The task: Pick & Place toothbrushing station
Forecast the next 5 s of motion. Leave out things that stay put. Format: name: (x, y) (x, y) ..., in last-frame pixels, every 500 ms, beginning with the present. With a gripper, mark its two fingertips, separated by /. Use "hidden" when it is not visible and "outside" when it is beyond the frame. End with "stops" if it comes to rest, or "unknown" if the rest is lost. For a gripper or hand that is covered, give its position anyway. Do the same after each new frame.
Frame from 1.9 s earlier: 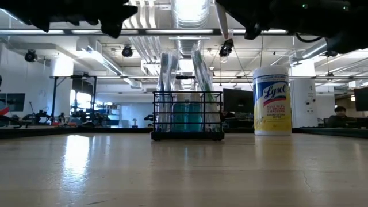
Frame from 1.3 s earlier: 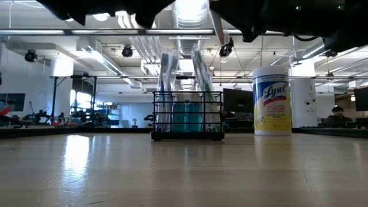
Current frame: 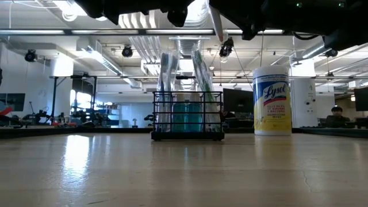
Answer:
orange toothbrush in clear wrapper: (212, 2) (201, 1) (106, 6) (79, 17) (86, 15) (99, 18) (124, 29) (148, 40) (165, 57) (169, 79) (169, 86)
robot's left gripper: outside outside outside (86, 14)/(85, 13) (88, 35)/(86, 34) (104, 9)/(103, 8) (136, 9)/(135, 7) (158, 23)/(158, 23) (167, 48)/(167, 48) (173, 71)/(173, 70) (174, 79)/(174, 78)
robot's right gripper: (209, 5)/(209, 5) (209, 1)/(209, 8) outside/(232, 2) (253, 15)/(253, 15) (253, 12)/(252, 12) (250, 12)/(250, 12) outside (248, 3)/(248, 3) stops

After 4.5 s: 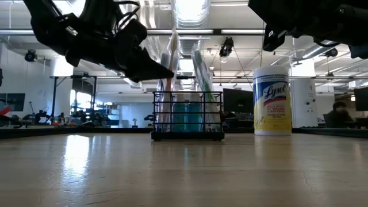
orange toothbrush in clear wrapper: (169, 79) (169, 86) (168, 88) stops
robot's left gripper: (173, 71)/(173, 70) (174, 79)/(174, 78) (172, 77)/(172, 73) (154, 55)/(151, 48) (108, 28)/(105, 26) (99, 18)/(99, 17) (89, 24)/(89, 24) (86, 36)/(86, 36) (86, 42)/(86, 42) (87, 44)/(87, 43) (87, 49)/(86, 48)
robot's right gripper: (248, 3)/(248, 3) (248, 4)/(248, 4) (248, 4)/(248, 4) (248, 5)/(248, 5) (242, 11)/(242, 11) (264, 3)/(264, 3) (276, 19)/(276, 19) (280, 29)/(280, 29) (290, 37)/(290, 37) (290, 49)/(290, 49) (290, 49)/(290, 49)

